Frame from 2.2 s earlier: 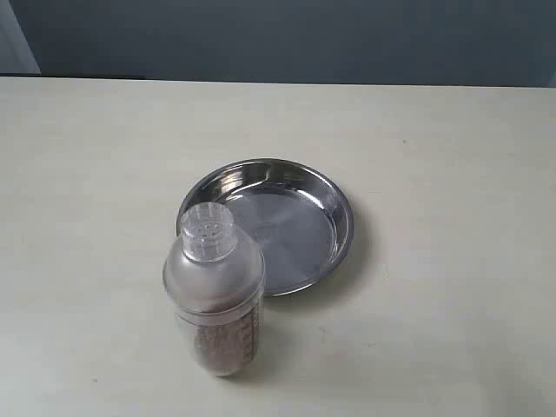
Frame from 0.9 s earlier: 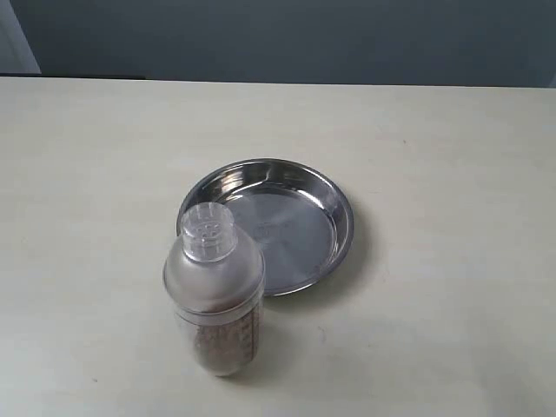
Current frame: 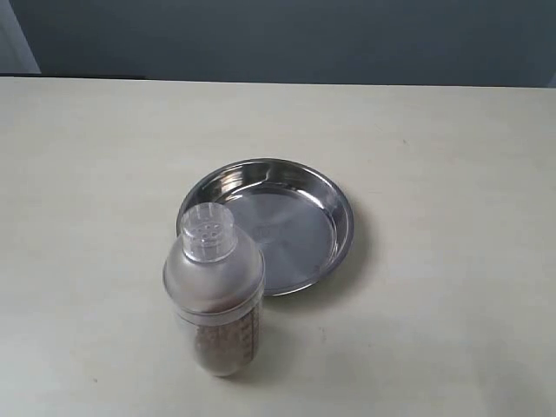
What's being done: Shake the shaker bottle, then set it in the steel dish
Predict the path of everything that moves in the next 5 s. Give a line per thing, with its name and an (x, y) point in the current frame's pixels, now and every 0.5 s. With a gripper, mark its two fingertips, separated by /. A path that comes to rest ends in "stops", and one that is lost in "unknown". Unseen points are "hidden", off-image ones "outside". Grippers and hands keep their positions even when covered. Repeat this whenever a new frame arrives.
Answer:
robot's left gripper: outside (10, 155)/(91, 205) outside/(32, 128) (43, 166)/(87, 193) (80, 149)/(133, 210) (192, 151)/(234, 210) (248, 171)/(282, 231) (221, 212)/(255, 272) (226, 215)/(260, 277) (228, 236)/(264, 313) (229, 242)/(266, 313)

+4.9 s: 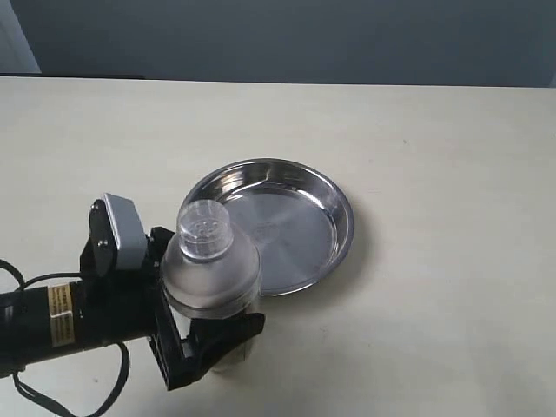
clear plastic shaker bottle: (213, 285) (222, 279) (223, 271) (224, 269) (215, 189) (215, 76) (245, 50) (270, 55) (247, 106) (277, 111) (282, 80)
robot's left gripper: (226, 245)/(263, 316) (234, 259)/(269, 326) (237, 259)/(268, 314) (236, 258)/(267, 312) (229, 185)/(267, 242) (225, 101)/(273, 158) (266, 108)/(315, 146) (267, 115)/(320, 148) (250, 102)/(307, 137) (291, 59)/(350, 103) (285, 114)/(337, 165)

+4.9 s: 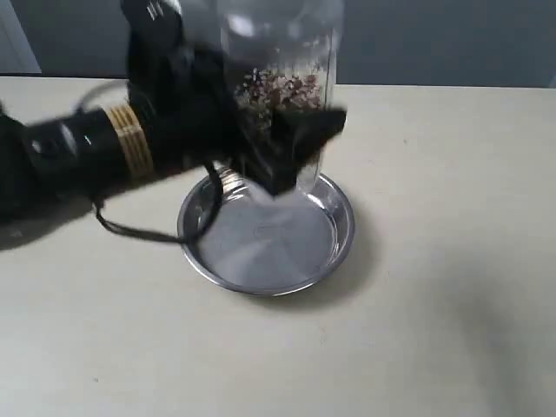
clear plastic shaker bottle: (281, 70) (285, 122) (277, 83) (268, 43) (265, 38) (265, 56) (265, 73) (277, 92) (263, 117) (305, 123) (292, 121)
robot's left gripper: (285, 97)/(342, 139) (286, 133)/(339, 179) (285, 41)/(350, 91) (275, 106)/(334, 151) (255, 129)/(313, 177) (260, 36)/(330, 81) (255, 132)/(313, 175) (269, 47)/(338, 89) (256, 119)/(317, 158) (242, 145)/(299, 188) (208, 80)/(278, 100)

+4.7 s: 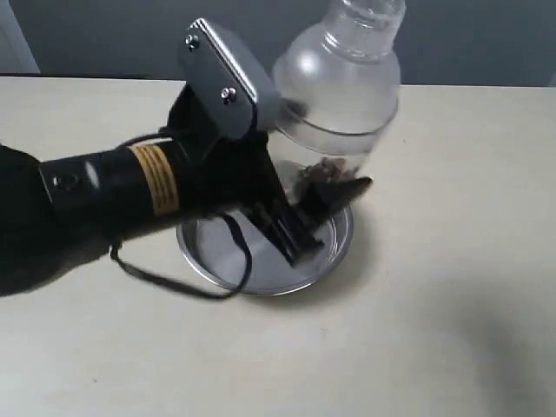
clear plastic shaker bottle: (321, 126) (272, 118) (223, 110) (260, 54) (282, 65) (283, 98) (289, 26) (284, 48) (271, 103) (263, 149) (265, 170)
robot's left gripper: (295, 103)/(352, 168) (227, 113)/(291, 134) (241, 124)/(304, 159) (257, 10)/(332, 59) outside/(368, 15) (273, 82)/(338, 120) (305, 23)/(375, 84) (298, 1)/(374, 50) (261, 84)/(326, 125) (264, 152)/(319, 185) (262, 158)/(316, 191)

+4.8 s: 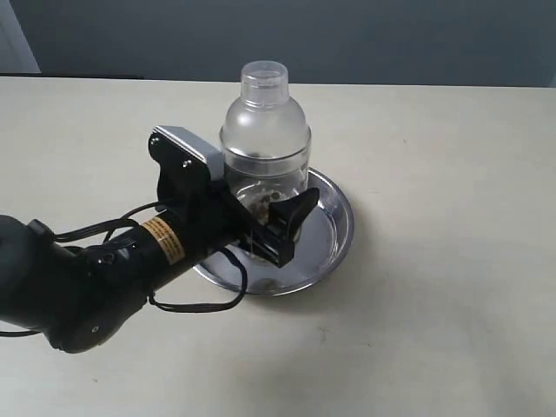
clear plastic shaker bottle: (265, 165) (266, 178) (267, 191) (261, 171) (267, 148) (266, 168) (266, 172) (269, 174) (272, 175) stops
robot's left gripper: (263, 158)/(317, 191) (256, 175)/(308, 206) (258, 181)/(309, 217) (252, 162)/(307, 192) (258, 144)/(314, 171) (254, 162)/(308, 187) (254, 166)/(307, 191) (256, 167)/(309, 193) (257, 175)/(318, 209) (247, 171)/(310, 204) (244, 141)/(312, 176)

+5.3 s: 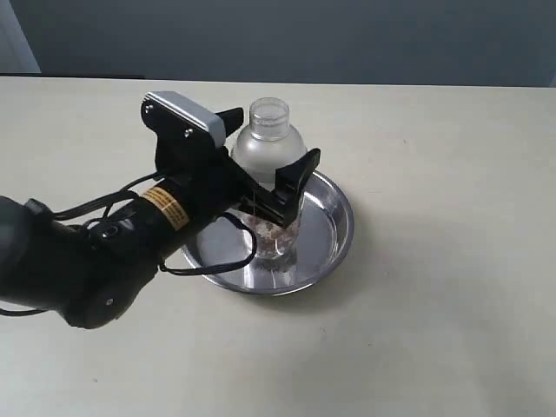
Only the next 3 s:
robot's left gripper: (248, 114)/(319, 154) (218, 55)/(268, 86) (123, 1)/(125, 2) outside outside outside outside

